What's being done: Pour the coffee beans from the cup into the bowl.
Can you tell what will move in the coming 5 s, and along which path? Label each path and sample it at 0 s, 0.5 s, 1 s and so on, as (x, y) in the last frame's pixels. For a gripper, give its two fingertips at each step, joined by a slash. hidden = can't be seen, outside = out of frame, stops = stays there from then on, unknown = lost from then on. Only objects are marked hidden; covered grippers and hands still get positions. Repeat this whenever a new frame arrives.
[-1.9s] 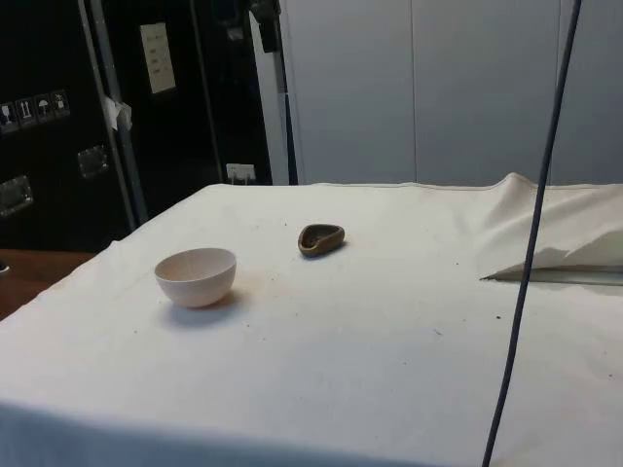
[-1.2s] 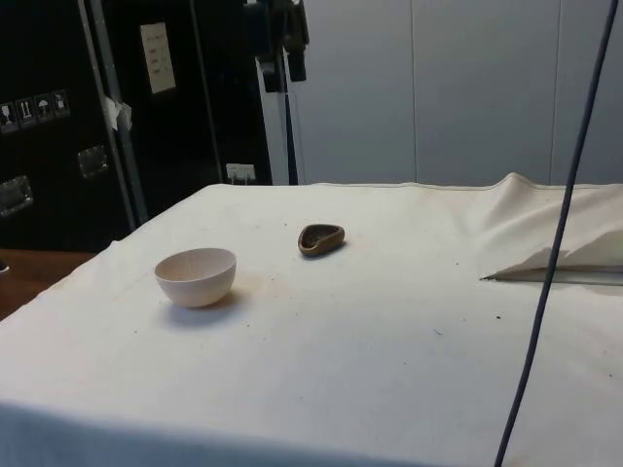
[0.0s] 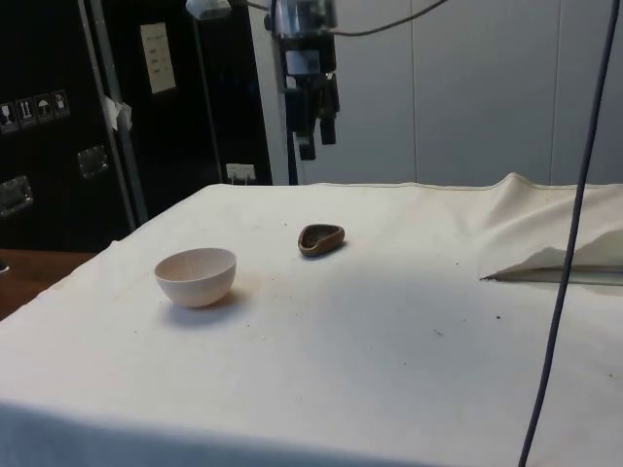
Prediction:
small brown cup: (321, 239) (321, 239) (321, 239) (321, 239) (321, 239) (321, 239) (323, 238) (323, 235) (312, 223) (293, 211) (271, 209)
black robot gripper: (308, 158)/(329, 142) (317, 181)/(337, 166) (317, 202)/(336, 187) (319, 215)/(337, 200) (320, 223)/(337, 207) (319, 230)/(336, 213) (325, 233)/(331, 227) (324, 231)/(330, 225) (314, 220)/(320, 214) (295, 208)/(301, 202) (274, 204)/(279, 198)

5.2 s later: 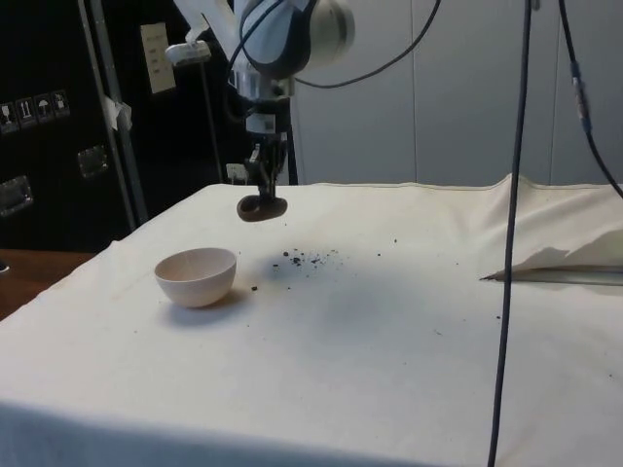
small brown cup: (262, 208) (244, 207) (233, 204) (223, 201) (215, 202) (213, 203) (211, 200) (207, 197) (203, 193) (197, 191) (191, 190)
black robot gripper: (265, 203)/(271, 197) (248, 201)/(253, 196) (237, 198)/(243, 192) (227, 196)/(233, 190) (219, 197)/(225, 191) (217, 197)/(223, 192) (215, 194)/(220, 189) (211, 190)/(217, 184) (206, 185)/(211, 180) (199, 182)/(205, 176) (193, 178)/(198, 172)

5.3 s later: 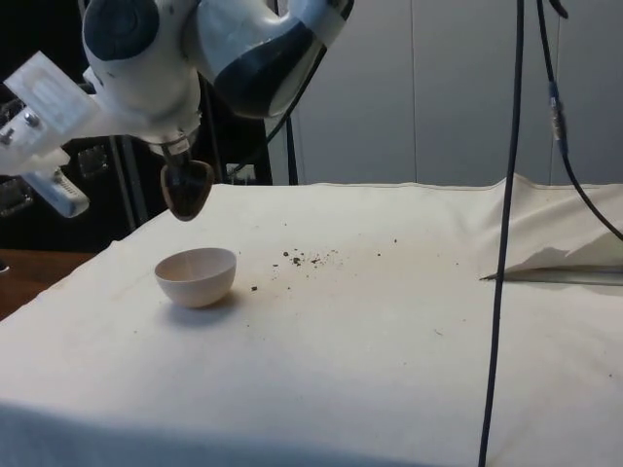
small brown cup: (187, 189) (186, 188) (184, 191) (182, 191) (180, 188) hidden hidden hidden (171, 147) (160, 134) (153, 123)
black robot gripper: (189, 176)/(194, 170) (187, 174)/(192, 169) (184, 175)/(189, 171) (181, 173)/(186, 170) (178, 166)/(183, 164) (172, 154)/(177, 153) (169, 143)/(174, 143) (168, 137)/(173, 139) (168, 132)/(172, 134) (157, 118)/(160, 122) (151, 109)/(155, 113)

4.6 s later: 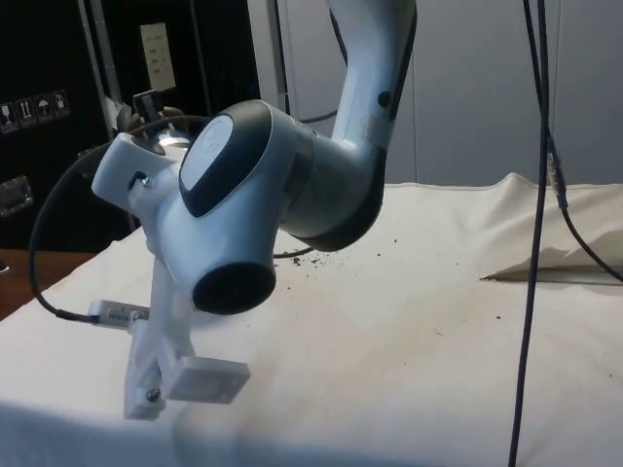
small brown cup: (157, 130) (152, 122) (152, 118) (159, 122) (165, 127) (174, 134) (186, 143) (193, 147) hidden hidden hidden
black robot gripper: (154, 115)/(158, 119) (150, 108)/(154, 112) (151, 105)/(155, 109) (157, 109)/(161, 113) (163, 113)/(167, 117) (172, 119)/(175, 123) (185, 126)/(188, 129) (199, 131)/(204, 132) (215, 135)/(220, 135) (229, 143)/(234, 142) (243, 150)/(248, 149)

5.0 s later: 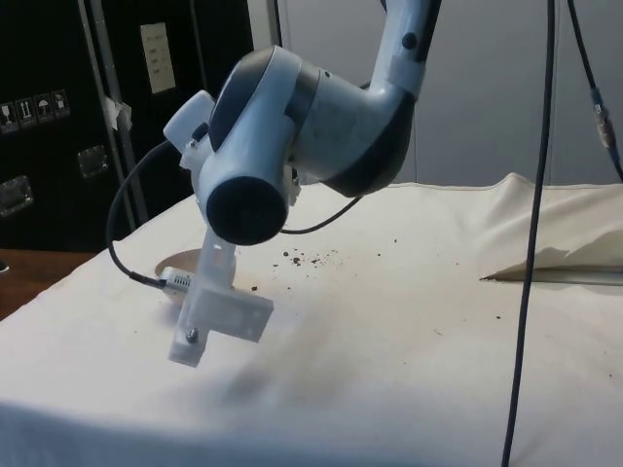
small brown cup: hidden hidden hidden hidden hidden (282, 197) (290, 203) (295, 208) (302, 213) (309, 218) (313, 217)
black robot gripper: (243, 150)/(248, 149) (253, 156)/(257, 155) (261, 163)/(266, 161) (268, 169)/(273, 167) (275, 176)/(280, 173) (283, 183)/(288, 179) (290, 190)/(295, 185) (295, 197)/(300, 192) (302, 201)/(307, 197) (308, 206)/(314, 201) (312, 206)/(318, 201)

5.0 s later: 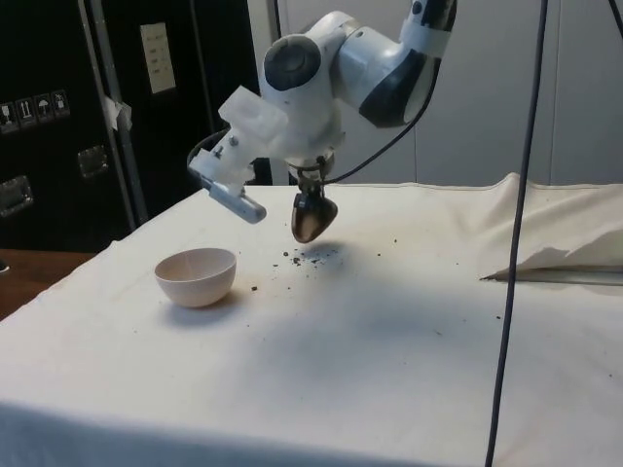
small brown cup: (313, 217) (318, 212) (327, 219) (334, 224) (335, 228) (334, 233) (333, 235) (330, 233) (330, 238) stops
black robot gripper: (312, 206)/(318, 201) (319, 201)/(325, 196) (328, 209)/(334, 203) (334, 214)/(340, 209) (337, 220)/(343, 214) (337, 225)/(343, 219) (336, 227)/(342, 222) (334, 227)/(340, 221) (332, 229)/(339, 220) (327, 229)/(344, 210) (318, 218)/(346, 195)

